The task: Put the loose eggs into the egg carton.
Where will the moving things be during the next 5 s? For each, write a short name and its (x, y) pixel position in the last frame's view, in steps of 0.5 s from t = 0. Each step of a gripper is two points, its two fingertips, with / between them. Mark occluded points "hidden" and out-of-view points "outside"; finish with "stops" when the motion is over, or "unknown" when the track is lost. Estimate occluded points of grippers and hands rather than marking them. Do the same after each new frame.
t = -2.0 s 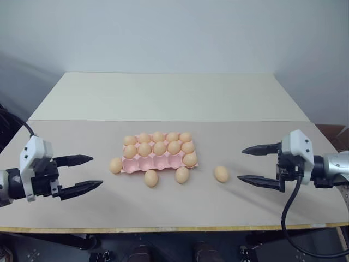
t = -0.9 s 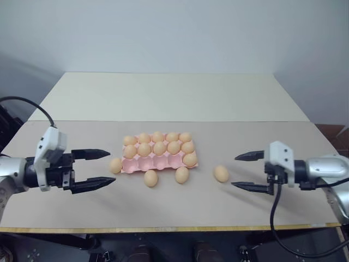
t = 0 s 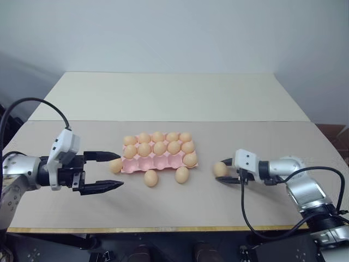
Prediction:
brown egg: (220, 170) (179, 150) (176, 159) (176, 160) (176, 160) (176, 160) (176, 160) (176, 160) (176, 160) hidden (176, 160)
brown egg: (182, 175) (182, 175) (182, 175) (182, 175) (182, 175) (182, 175) (182, 175) (178, 170) (169, 161) (160, 160) (160, 160)
left gripper: (121, 157)/(124, 183) (117, 136)/(127, 157) (117, 137)/(126, 159) (108, 142)/(116, 166) (103, 148)/(109, 174) (106, 150)/(111, 177) (108, 151)/(113, 177) (109, 147)/(114, 173) (108, 141)/(115, 165) (106, 137)/(113, 160) (99, 138)/(106, 160)
right gripper: (220, 162)/(215, 179) (179, 143)/(174, 159) (189, 137)/(184, 159) (204, 146)/(201, 171) (207, 157)/(207, 185) (190, 163)/(194, 189) (177, 165)/(182, 185) (174, 164)/(176, 177) (164, 151)/(165, 169) (154, 145)/(156, 170) (214, 136)/(212, 164)

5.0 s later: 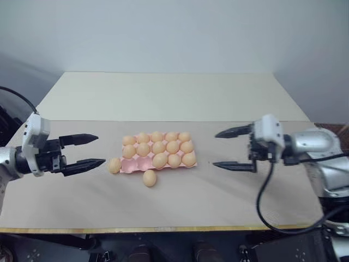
brown egg: (116, 165) (116, 165) (118, 164) (117, 164) (115, 164) (133, 149) (144, 157) (143, 161) stops
left gripper: (99, 138)/(106, 160) (95, 144)/(101, 168) (106, 151)/(111, 173) (116, 155)/(119, 174) (117, 156)/(119, 171) (135, 141)/(137, 156) (148, 146)/(147, 166) (127, 141)/(128, 163) (102, 150)/(106, 175) (113, 153)/(115, 180) (146, 156)/(141, 181)
right gripper: (214, 136)/(212, 164) (232, 141)/(229, 168) (228, 142)/(226, 170) (228, 142)/(225, 169) (231, 139)/(226, 167) (230, 136)/(224, 164) (230, 135)/(223, 163) (230, 136)/(223, 163) (231, 141)/(225, 167) (232, 142)/(226, 168) (231, 139)/(225, 165)

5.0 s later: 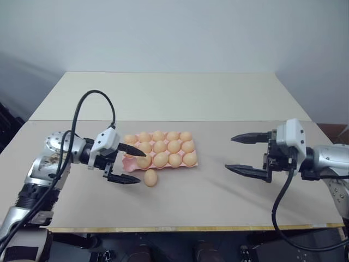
brown egg: (151, 178) (151, 178) (151, 178) (151, 178) (150, 183) (154, 184) (156, 169) (131, 147) (129, 160) stops
left gripper: (146, 156)/(141, 181) (148, 163)/(145, 187) (152, 166)/(148, 192) (156, 170)/(151, 195) (157, 176)/(153, 192) (153, 177)/(150, 190) (151, 162)/(153, 175) (127, 142)/(131, 152) (122, 147)/(125, 164) (108, 149)/(115, 172) (90, 155)/(100, 180)

